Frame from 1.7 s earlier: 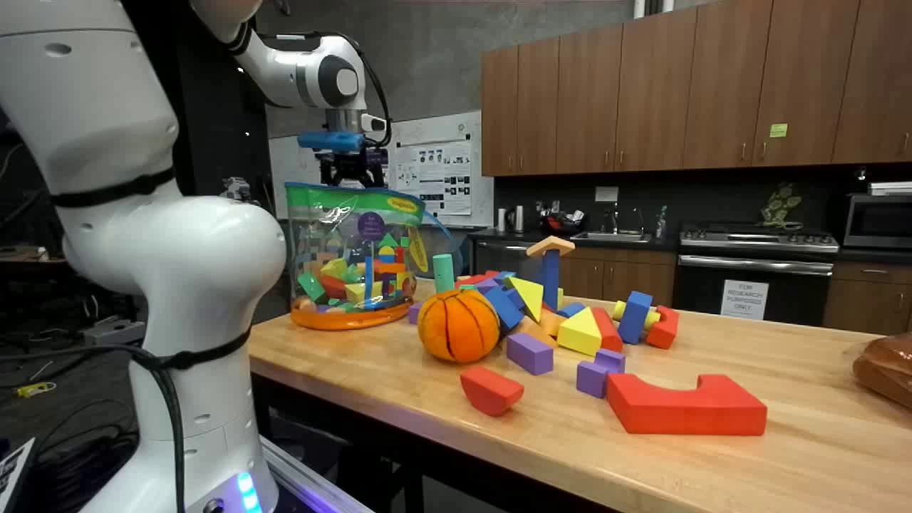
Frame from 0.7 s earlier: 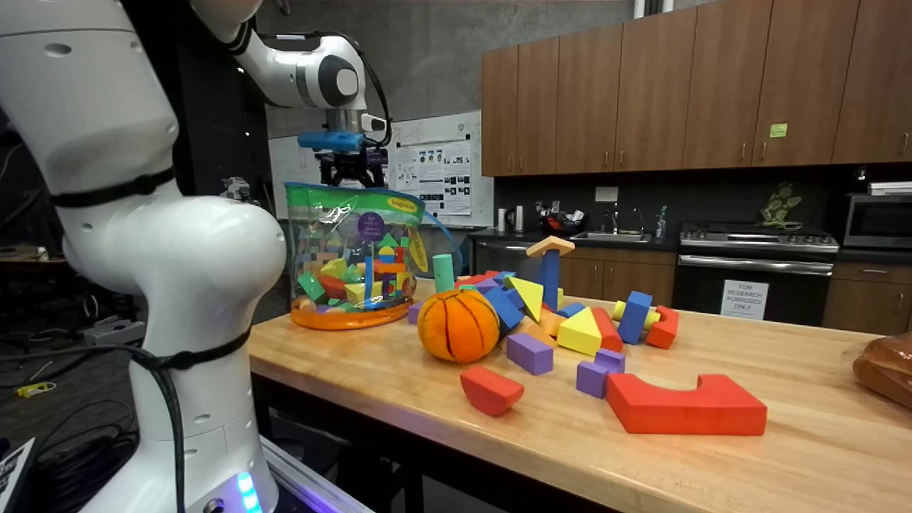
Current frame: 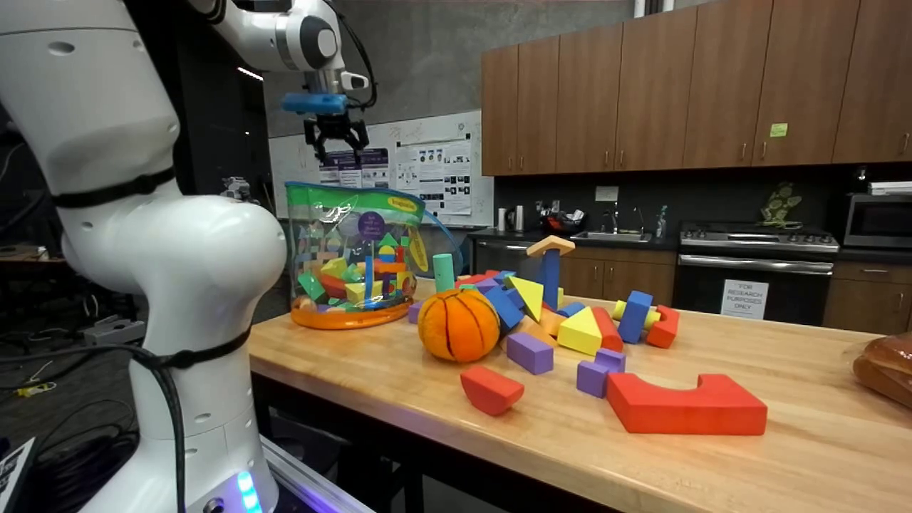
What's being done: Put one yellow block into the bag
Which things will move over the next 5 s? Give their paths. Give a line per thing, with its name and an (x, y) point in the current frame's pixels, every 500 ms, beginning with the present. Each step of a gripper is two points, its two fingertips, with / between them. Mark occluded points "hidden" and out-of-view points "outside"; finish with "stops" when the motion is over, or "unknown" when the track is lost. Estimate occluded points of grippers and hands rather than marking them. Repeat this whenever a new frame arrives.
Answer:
gripper: (357, 165)/(326, 163) (359, 134)/(332, 129) (396, 142)/(373, 132) (427, 163)/(408, 150) (409, 212)/(392, 198) (381, 233)/(368, 217) (380, 231)/(367, 215) (389, 227)/(377, 211) (410, 237)/(404, 221) (429, 254)/(428, 239) (435, 259)/(433, 245)

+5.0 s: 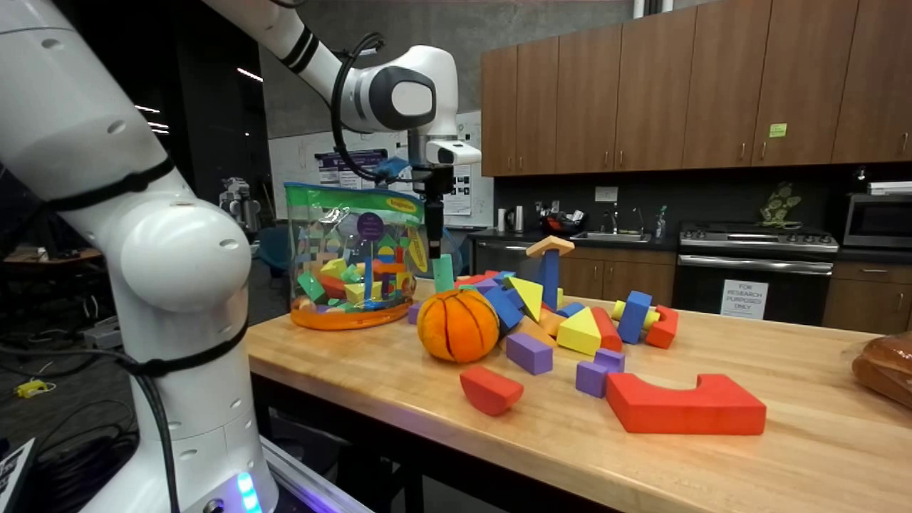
green cylinder with orange base: (446, 292) (446, 292) (450, 293) (455, 293) (455, 256) (455, 209) (442, 169) (423, 131) (408, 110) (405, 134) (402, 157)
yellow triangular block: (529, 298) (529, 298) (532, 299) (536, 300) (541, 302) stops
gripper: (435, 259)/(433, 245) (440, 262)/(437, 251) (440, 276)/(438, 268) (449, 281)/(447, 277) (457, 259)/(453, 256) (446, 195)/(441, 194) (434, 131)/(428, 132) (411, 88)/(403, 92) (390, 84)/(382, 91) (390, 108)/(381, 116) (391, 148)/(381, 155)

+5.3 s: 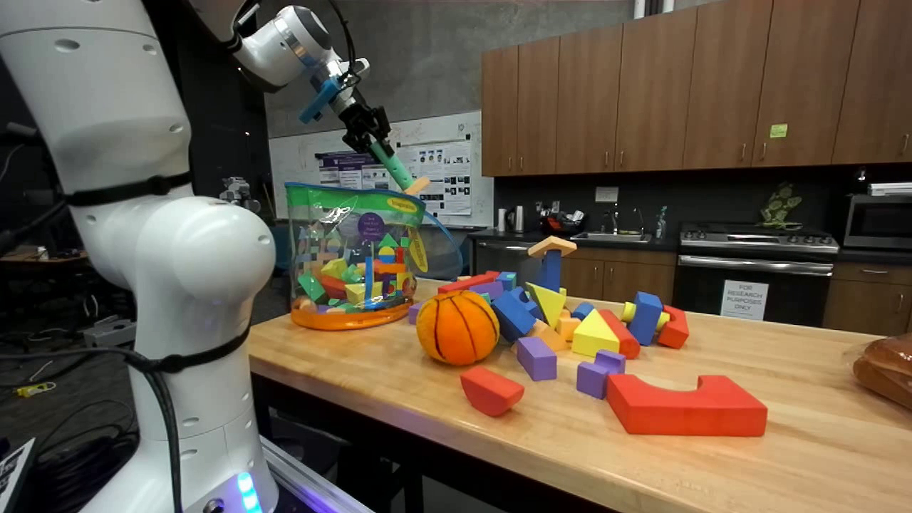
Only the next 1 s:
green cylinder with orange base: (400, 172) (396, 177) (367, 224)
gripper: (392, 155)/(382, 162) (390, 158)/(380, 165) (378, 169)/(368, 175)

